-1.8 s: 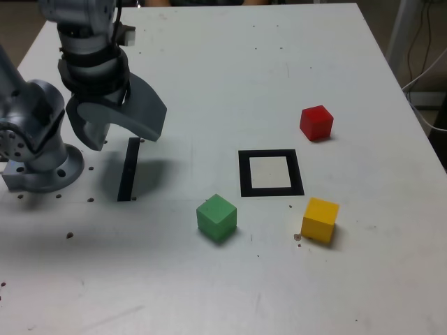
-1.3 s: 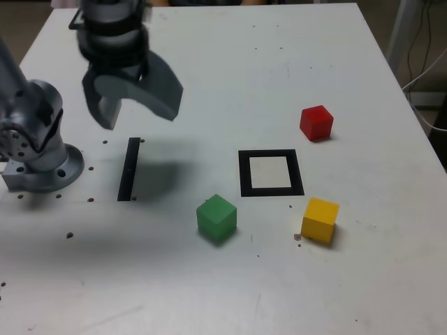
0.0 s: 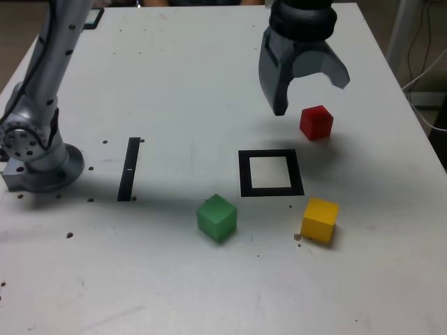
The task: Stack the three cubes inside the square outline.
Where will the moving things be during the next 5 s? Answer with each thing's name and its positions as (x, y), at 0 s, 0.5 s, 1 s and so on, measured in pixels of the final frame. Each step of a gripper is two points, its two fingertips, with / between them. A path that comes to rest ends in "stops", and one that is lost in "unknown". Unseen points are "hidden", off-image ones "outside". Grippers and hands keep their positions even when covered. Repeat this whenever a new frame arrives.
red cube: (316, 123) (316, 123) (316, 123) (316, 123) (310, 112) (284, 112) (257, 134) (264, 152) (263, 160) (267, 163) (270, 166)
gripper: (333, 100)/(278, 105) (333, 119)/(284, 122) (332, 127)/(294, 130) (332, 128)/(305, 131) (321, 125)/(307, 126) (288, 107)/(272, 108) (259, 139)/(243, 138) (269, 167)/(252, 166) (279, 167)/(252, 165) (315, 171)/(257, 166) (302, 157)/(240, 151)

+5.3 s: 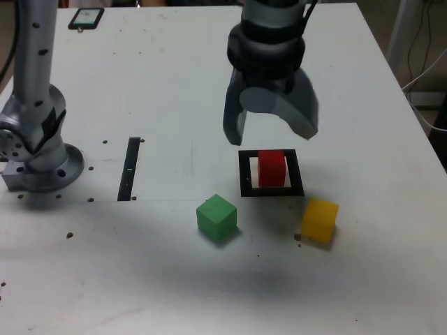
yellow cube: (320, 220) (320, 220) (320, 220) (320, 220) (313, 218) (305, 214) (289, 154) (281, 142) (275, 146) stops
gripper: (308, 147)/(242, 132) (338, 217)/(270, 184) (362, 240)/(294, 209) (343, 240)/(294, 218) (325, 234)/(294, 220) (305, 227)/(292, 221) (299, 169)/(285, 165) (283, 148)/(270, 147) (276, 155)/(263, 155) stops

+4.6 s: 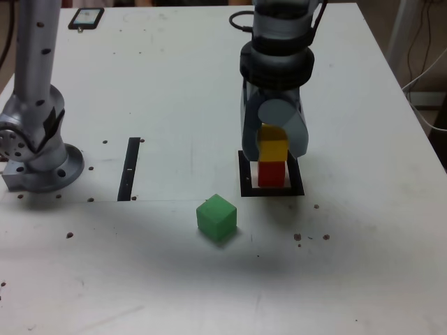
yellow cube: (272, 142) (274, 147) (274, 151) (266, 149) stops
gripper: (275, 152)/(262, 152) (275, 156)/(263, 156) (295, 163)/(262, 161) (313, 161)/(249, 155) (295, 151)/(228, 144) (234, 187)/(170, 164) (203, 238)/(159, 190) (221, 259)/(181, 215) (230, 240)/(200, 211) (215, 228)/(192, 206) (201, 217)/(188, 205)

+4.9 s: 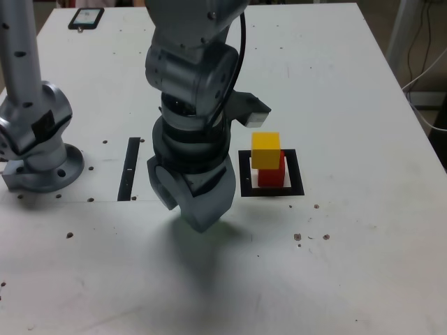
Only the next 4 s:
green cube: hidden hidden (245, 117) (255, 118) (267, 126) (268, 129) stops
gripper: (202, 218)/(188, 205) (203, 189)/(191, 179) (252, 123)/(235, 120) (261, 124)/(245, 123) (276, 131)/(258, 130) (310, 140)/(252, 135) (319, 136)/(249, 131) (255, 86)/(182, 82) (179, 123)/(113, 115)

